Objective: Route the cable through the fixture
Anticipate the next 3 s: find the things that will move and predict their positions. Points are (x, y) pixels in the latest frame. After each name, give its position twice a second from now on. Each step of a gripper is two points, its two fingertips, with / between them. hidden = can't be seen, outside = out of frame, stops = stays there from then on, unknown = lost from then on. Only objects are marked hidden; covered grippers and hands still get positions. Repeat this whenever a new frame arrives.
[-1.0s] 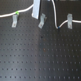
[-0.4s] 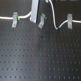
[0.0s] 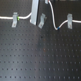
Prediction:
white cable: (42, 11) (42, 12) (41, 13) (41, 14) (40, 13) (40, 15) (41, 17)
robot gripper: (46, 2)/(47, 0) (43, 4)/(44, 1) (41, 5)/(42, 2) (40, 9)/(41, 6) (37, 8)/(37, 6) (38, 11)/(38, 8) (39, 14)/(39, 11)

